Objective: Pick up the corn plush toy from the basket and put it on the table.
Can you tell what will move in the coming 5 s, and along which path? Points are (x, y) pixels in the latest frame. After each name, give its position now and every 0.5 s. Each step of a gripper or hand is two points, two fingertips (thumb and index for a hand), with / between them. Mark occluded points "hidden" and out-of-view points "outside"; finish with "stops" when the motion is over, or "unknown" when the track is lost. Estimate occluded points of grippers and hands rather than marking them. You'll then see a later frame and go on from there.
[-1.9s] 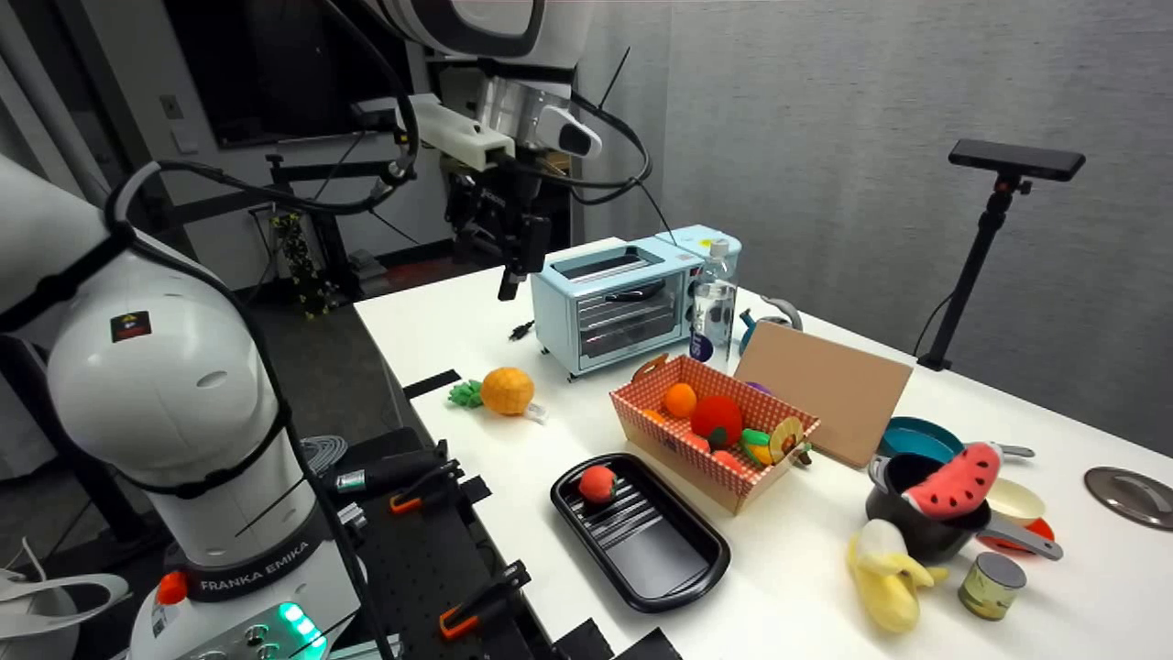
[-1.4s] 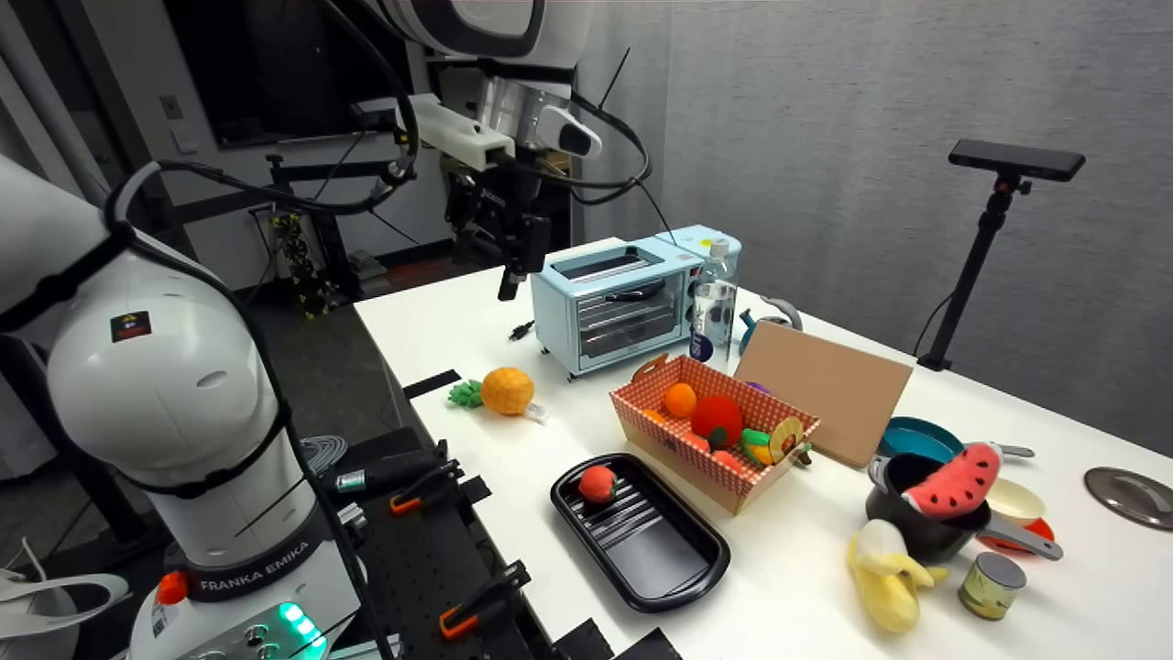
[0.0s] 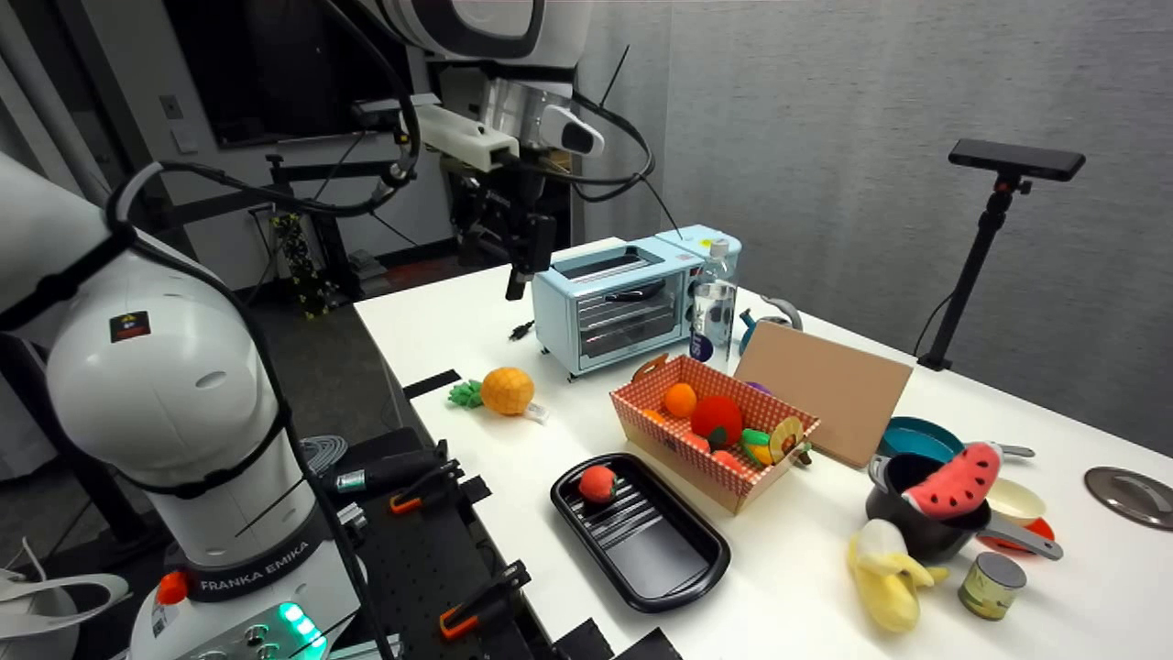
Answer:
human hand: outside outside outside outside outside outside outside (59, 467)/(84, 495) (55, 477)/(86, 497) (44, 442)/(67, 464) (46, 466)/(73, 484)
gripper: (513, 298)/(469, 268) (547, 293)/(502, 270) (627, 242)/(581, 229) (686, 227)/(643, 216) (668, 252)/(630, 238) (715, 285)/(673, 265) (702, 340)/(663, 319) (734, 370)/(693, 348) (781, 397)/(736, 373) (768, 407)/(726, 385) (753, 402)/(712, 383)

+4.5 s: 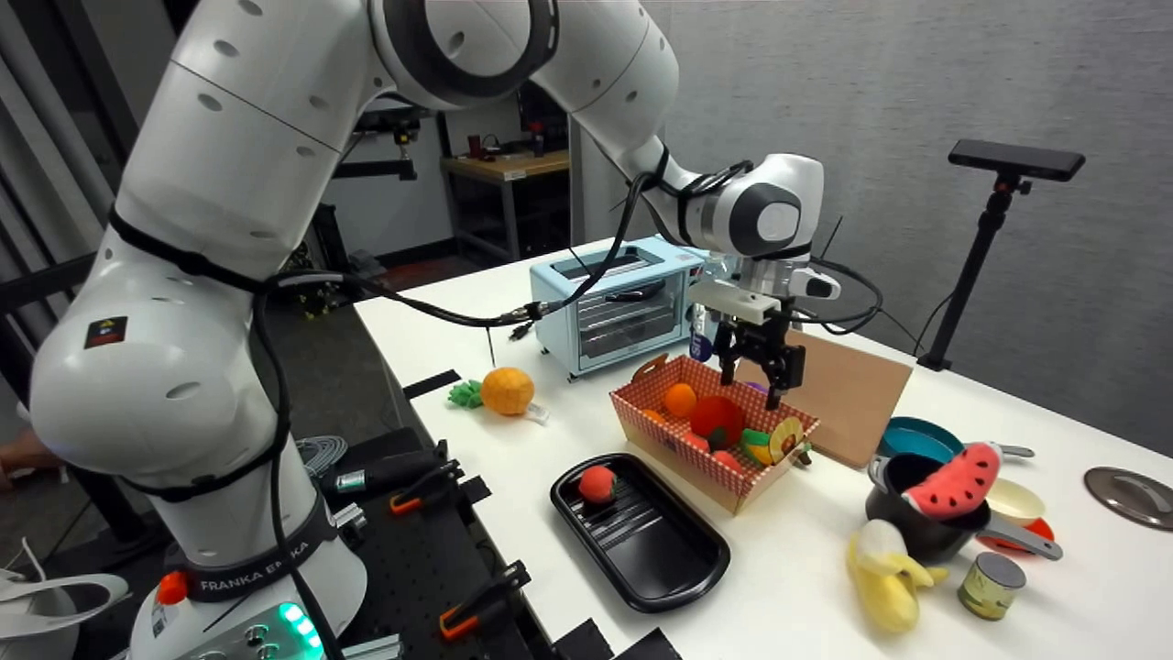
corn plush toy: (762, 446) (763, 446) (765, 448) (766, 453) (765, 454) (765, 445) (750, 388) (722, 320) (661, 291) (603, 318) (601, 408)
red tomato plush: (717, 422) (718, 424) (721, 430) (721, 437) (717, 434) (721, 433) (725, 433) (738, 438) stops
human hand: (44, 440)/(66, 462) (47, 464)/(73, 483) (45, 481)/(77, 496) (48, 481)/(77, 497) (46, 474)/(74, 488) (31, 453)/(64, 467) outside outside outside outside outside
gripper: (770, 408)/(728, 386) (752, 400)/(711, 381) (766, 438)/(725, 413) (772, 450)/(736, 426) (766, 448)/(754, 438) (763, 428)/(761, 426) (756, 390)/(754, 388) (718, 298)/(717, 297) (657, 272)/(656, 272) (596, 295)/(595, 295) (593, 299)/(585, 298)

